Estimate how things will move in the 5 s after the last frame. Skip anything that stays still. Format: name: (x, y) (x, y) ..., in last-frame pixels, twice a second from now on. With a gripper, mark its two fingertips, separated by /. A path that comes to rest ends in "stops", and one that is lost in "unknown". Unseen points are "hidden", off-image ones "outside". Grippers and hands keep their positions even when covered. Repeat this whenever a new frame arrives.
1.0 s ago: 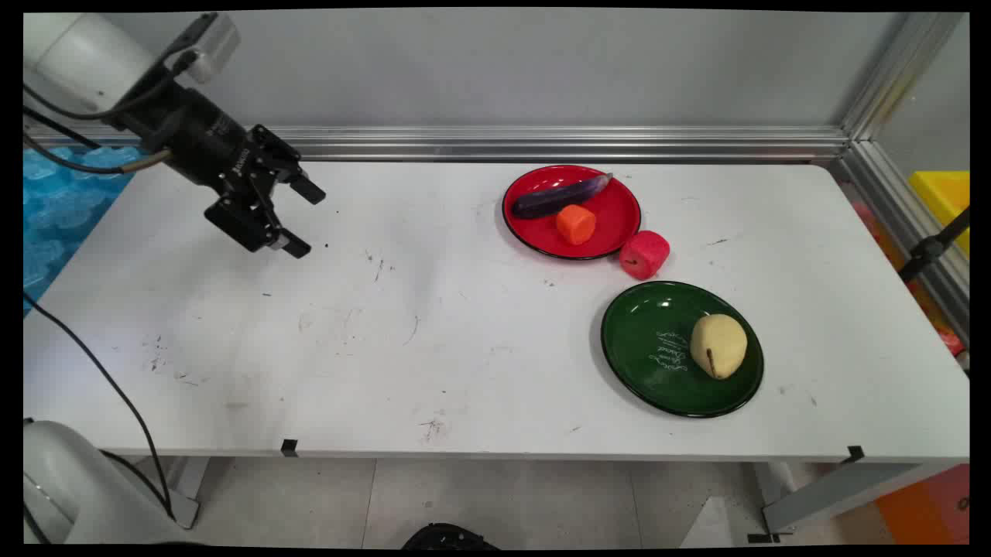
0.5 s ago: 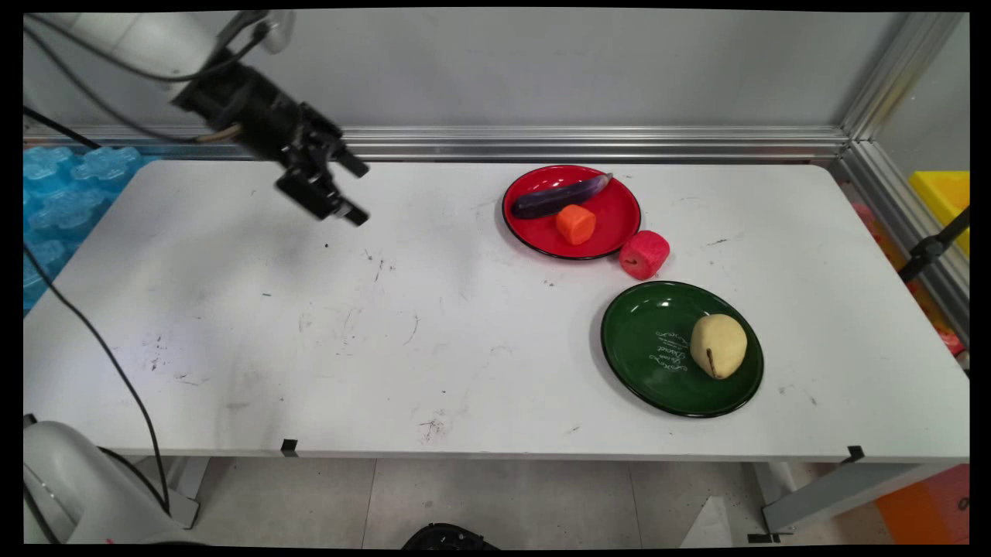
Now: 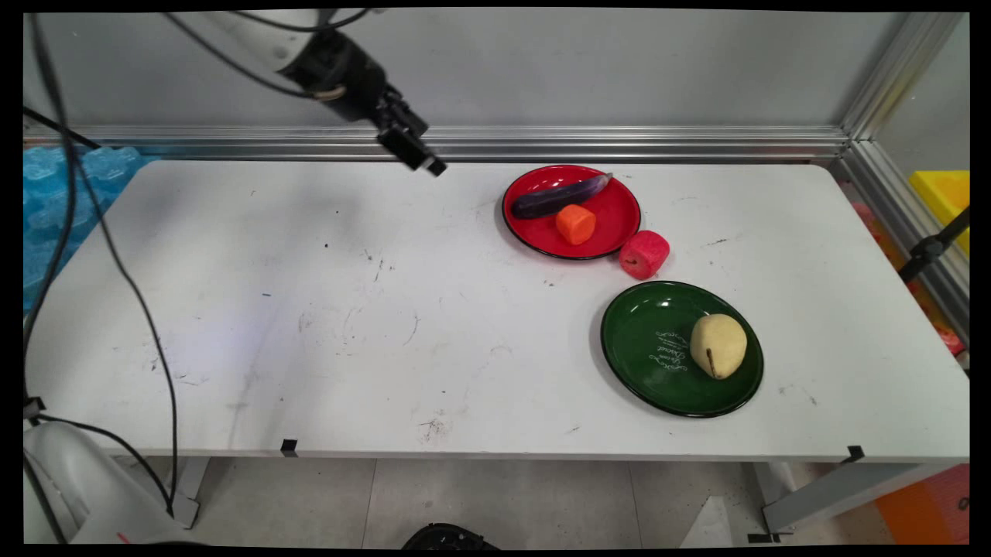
purple eggplant: (559, 197) (559, 197) (559, 197) (559, 197) (559, 197) (560, 194) (562, 190) (563, 174) (555, 163) (540, 164) (520, 206)
robot gripper: (441, 172)/(424, 132) (479, 178)/(464, 144) (517, 183)/(504, 156) (538, 193)/(527, 170) (547, 206)/(539, 185) (549, 206)/(542, 187) (548, 201)/(543, 184) (547, 186)/(542, 169) (535, 177)/(530, 159) (514, 182)/(509, 161) (489, 223)/(489, 201)

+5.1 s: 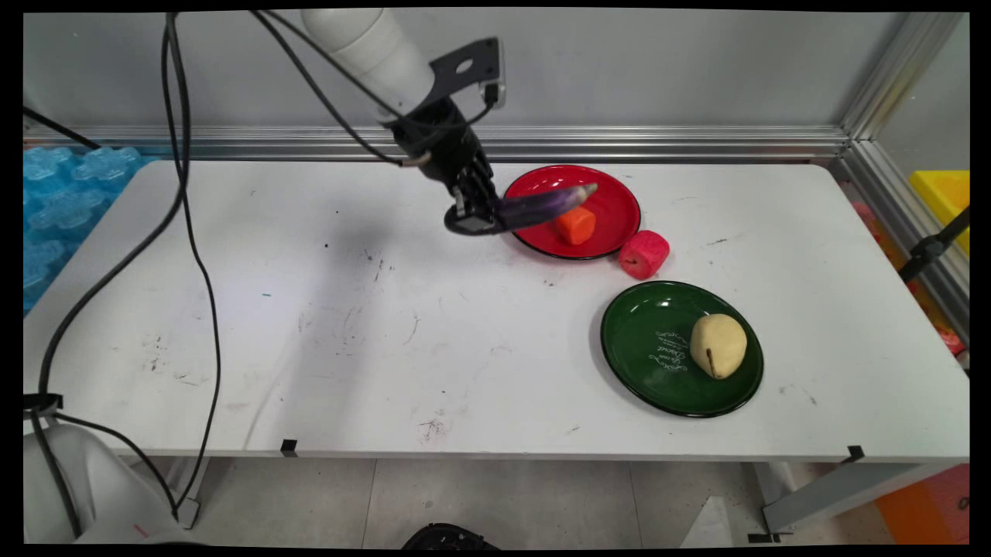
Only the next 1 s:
purple eggplant: (517, 212) (514, 257) (509, 284)
robot gripper: (486, 229)/(486, 207) (483, 273)/(483, 251) (480, 298)/(481, 277)

